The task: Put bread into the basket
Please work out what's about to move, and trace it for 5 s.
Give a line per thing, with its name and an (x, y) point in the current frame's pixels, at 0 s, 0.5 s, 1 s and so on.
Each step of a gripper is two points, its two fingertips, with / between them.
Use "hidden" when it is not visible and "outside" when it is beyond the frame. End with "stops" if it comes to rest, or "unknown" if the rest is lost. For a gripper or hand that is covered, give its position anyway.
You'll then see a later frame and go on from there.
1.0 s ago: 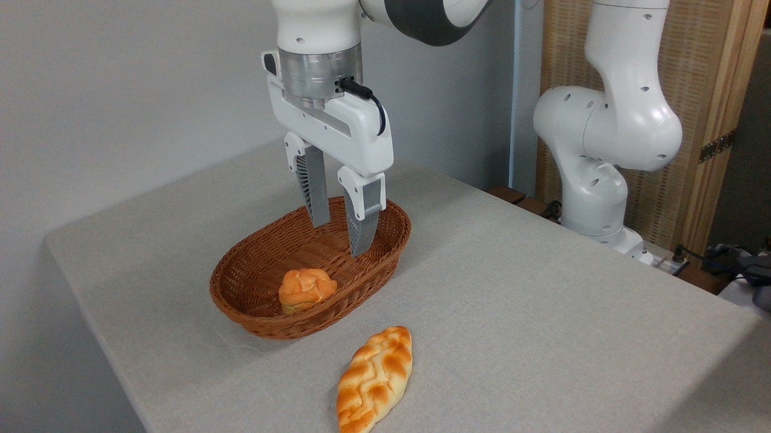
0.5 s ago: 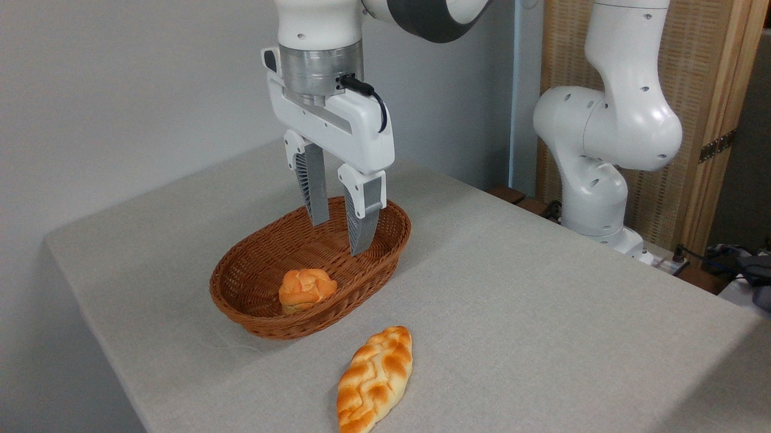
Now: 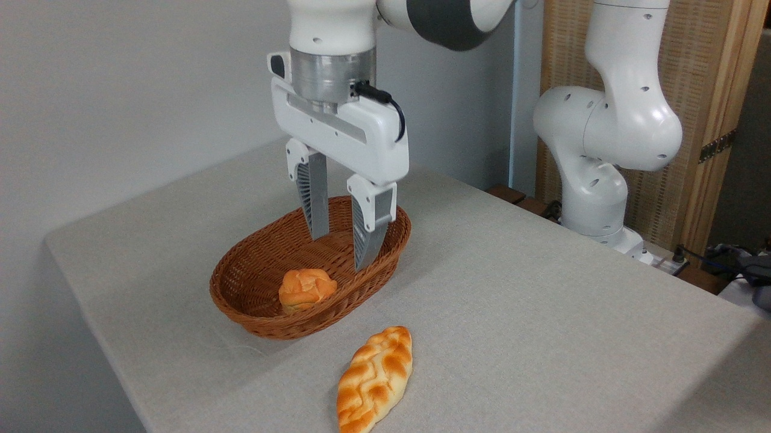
long braided bread: (375, 379) (375, 379) (375, 379) (375, 379) (375, 379) (375, 379) (375, 379) (374, 379) (373, 380) (373, 382) (348, 365)
robot gripper: (318, 238)/(359, 271) (323, 275)/(367, 310) (330, 306)/(378, 341) (345, 334)/(396, 370) (345, 355)/(392, 391) (345, 365)/(391, 402) (348, 370)/(392, 406) (350, 370)/(389, 404) (351, 370)/(386, 401) (355, 372)/(379, 393) (331, 351)/(355, 372)

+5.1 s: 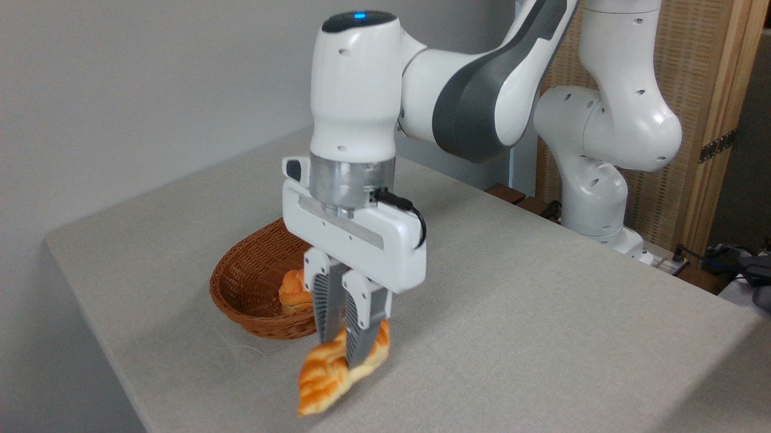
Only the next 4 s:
long braided bread: (343, 362) (294, 304) (283, 257) (293, 241) (301, 237) (304, 244) (305, 256) stops
robot gripper: (326, 346)/(351, 368) (282, 289)/(301, 311) (273, 246)/(287, 265) (283, 232)/(296, 250) (291, 229)/(304, 248) (289, 223)/(308, 250) (286, 221)/(307, 251) (278, 222)/(305, 252) (283, 228)/(317, 258)

